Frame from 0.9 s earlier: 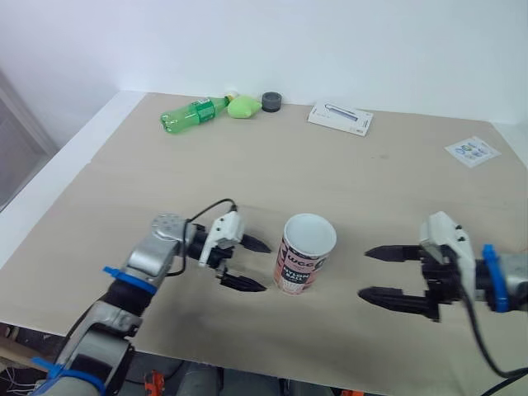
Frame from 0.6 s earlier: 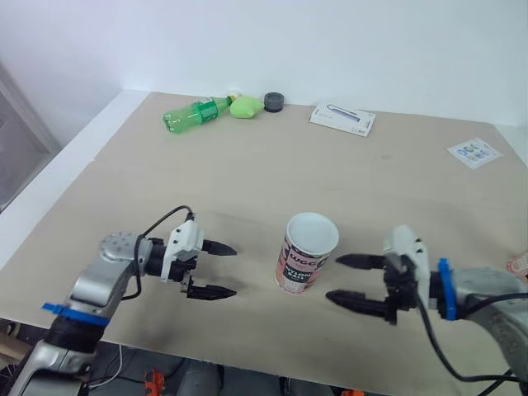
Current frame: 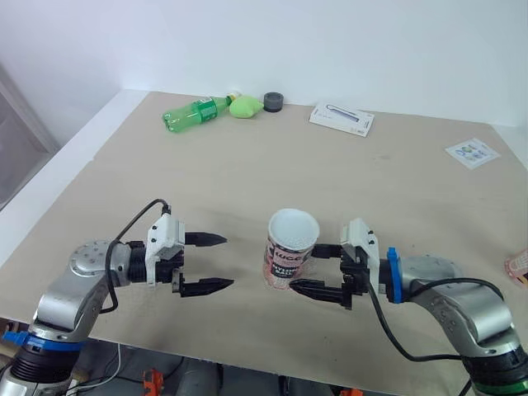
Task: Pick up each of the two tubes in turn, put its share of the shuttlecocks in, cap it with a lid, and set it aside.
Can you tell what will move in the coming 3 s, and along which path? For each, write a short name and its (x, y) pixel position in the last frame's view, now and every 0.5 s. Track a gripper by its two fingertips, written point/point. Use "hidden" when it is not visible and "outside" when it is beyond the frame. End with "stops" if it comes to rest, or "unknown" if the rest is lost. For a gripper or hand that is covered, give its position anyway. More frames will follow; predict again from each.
pink shuttlecock tube with white lid: (290, 249) (280, 247) (308, 226) (409, 220) (482, 223) stops
left gripper: (228, 240)/(234, 281) (224, 239)/(233, 279) (232, 240)/(241, 279) (255, 220)/(267, 257) (272, 208)/(286, 242) (272, 209)/(287, 243) (270, 213)/(284, 247)
right gripper: (298, 249)/(289, 285) (284, 245)/(271, 278) (309, 231)/(296, 254) (406, 225)/(385, 235) (477, 225)/(451, 227) (476, 237)/(439, 235) (475, 263)/(438, 253)

